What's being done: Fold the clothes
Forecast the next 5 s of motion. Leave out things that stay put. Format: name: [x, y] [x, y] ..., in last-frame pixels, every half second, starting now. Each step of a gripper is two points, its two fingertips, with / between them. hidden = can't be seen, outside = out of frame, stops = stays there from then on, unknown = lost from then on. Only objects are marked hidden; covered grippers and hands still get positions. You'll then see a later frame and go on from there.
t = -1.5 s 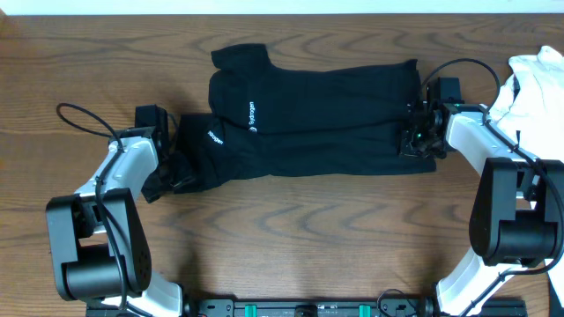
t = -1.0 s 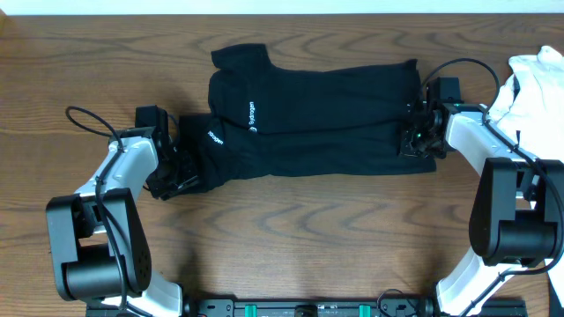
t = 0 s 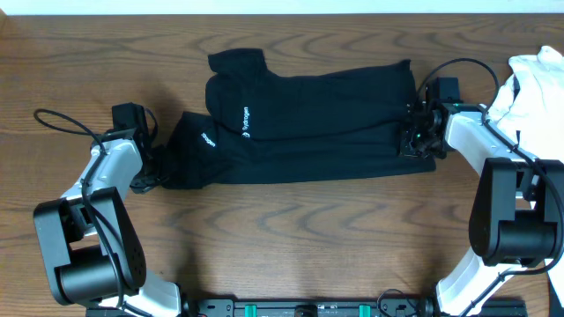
robot's left gripper: [163, 166]/[164, 166] [163, 166]/[164, 165] [163, 166]/[164, 165] [151, 153]/[160, 148] [174, 159]/[189, 153] [203, 166]/[218, 163] [205, 173]/[222, 168] [199, 180]/[218, 176] [183, 180]/[203, 176] [175, 174]/[195, 170] [161, 154]/[185, 149]

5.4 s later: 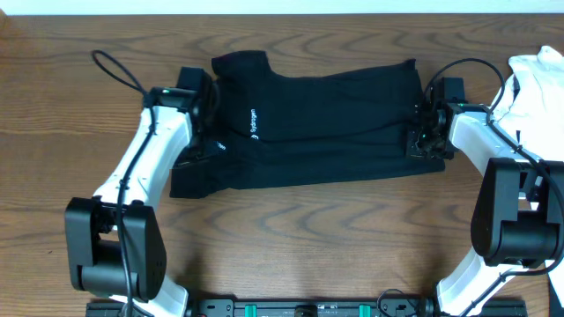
robot's left gripper: [198, 151]/[201, 150] [245, 155]/[246, 155] [259, 164]/[260, 164] [259, 163]/[260, 163] [266, 133]/[267, 133] [258, 133]/[259, 134] [280, 149]/[293, 152] [270, 142]/[286, 150] [269, 145]/[283, 155] [267, 143]/[279, 152] [265, 146]/[271, 151]

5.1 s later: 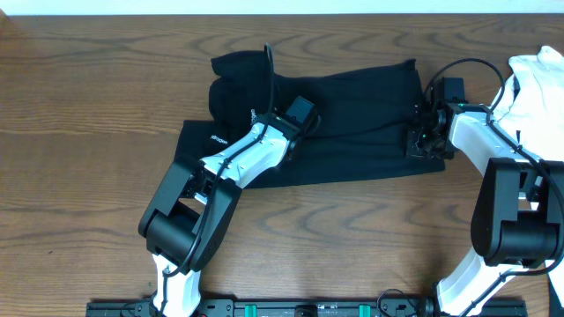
robot's left gripper: [262, 143]/[268, 147] [264, 122]/[270, 126] [239, 109]/[261, 121] [217, 96]/[250, 106] [207, 128]/[231, 126] [213, 138]/[237, 144] [215, 138]/[239, 147] [215, 134]/[235, 141] [221, 126]/[230, 129] [223, 104]/[232, 107] [217, 118]/[227, 120]

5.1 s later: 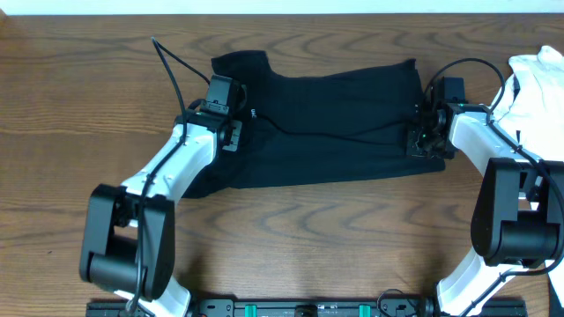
robot's left gripper: [217, 120]/[227, 123] [218, 133]/[233, 140] [216, 142]/[237, 151] [227, 131]/[238, 136] [225, 126]/[227, 127] [226, 113]/[227, 113] [228, 101]/[230, 102] [230, 98]/[233, 98] [235, 86]/[240, 86] [216, 97]/[220, 97] [233, 124]/[237, 124]

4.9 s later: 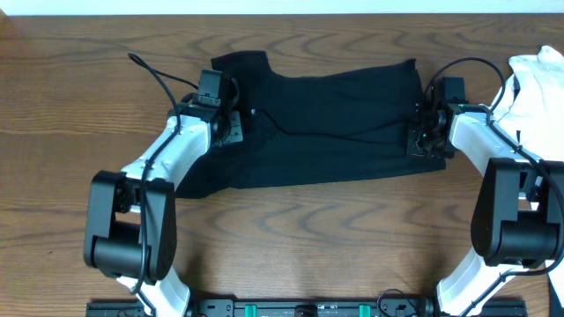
robot's left gripper: [232, 123]/[235, 123] [236, 124]/[240, 124] [241, 113]/[245, 112] [246, 94]/[250, 93] [249, 89]/[252, 89] [244, 122]/[248, 122] [257, 109]/[260, 109] [255, 102]/[261, 102] [209, 141]/[222, 139] [178, 147]/[220, 135] [201, 127]/[240, 116]
robot's right gripper: [417, 151]/[418, 151] [417, 151]/[418, 151] [417, 151]/[418, 151] [417, 151]/[418, 151] [417, 151]/[418, 151] [417, 150]/[418, 150] [417, 150]/[418, 150] [420, 142]/[427, 143] [427, 129]/[446, 132] [418, 130]/[430, 130] [415, 116]/[419, 116]

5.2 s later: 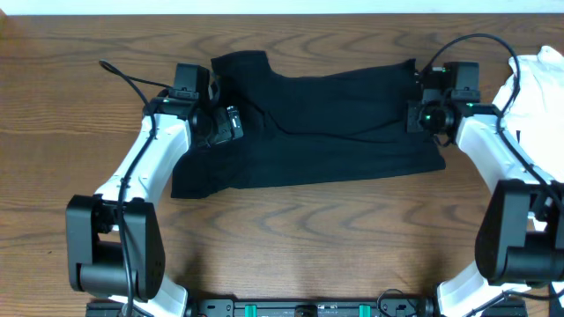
black T-shirt: [300, 131] [300, 131] [300, 131] [300, 131] [300, 131] [300, 131] [301, 140] [302, 163] [302, 172] stops
robot's left gripper: [208, 130]/[246, 120] [210, 131]/[247, 121] [210, 131]/[247, 121] [210, 131]/[247, 121] [211, 123]/[248, 113] [227, 119]/[234, 117] [231, 154]/[232, 154] [224, 192]/[225, 192] [201, 139]/[227, 132] [207, 82]/[236, 76] [204, 90]/[230, 83]
robot's right gripper: [406, 114]/[413, 114] [402, 125]/[409, 125] [409, 112]/[417, 112] [406, 113]/[421, 114] [428, 100]/[435, 101] [412, 130]/[412, 130] [407, 159]/[407, 159] [423, 185]/[423, 185] [412, 159]/[427, 162] [414, 97]/[440, 101] [410, 84]/[435, 87]

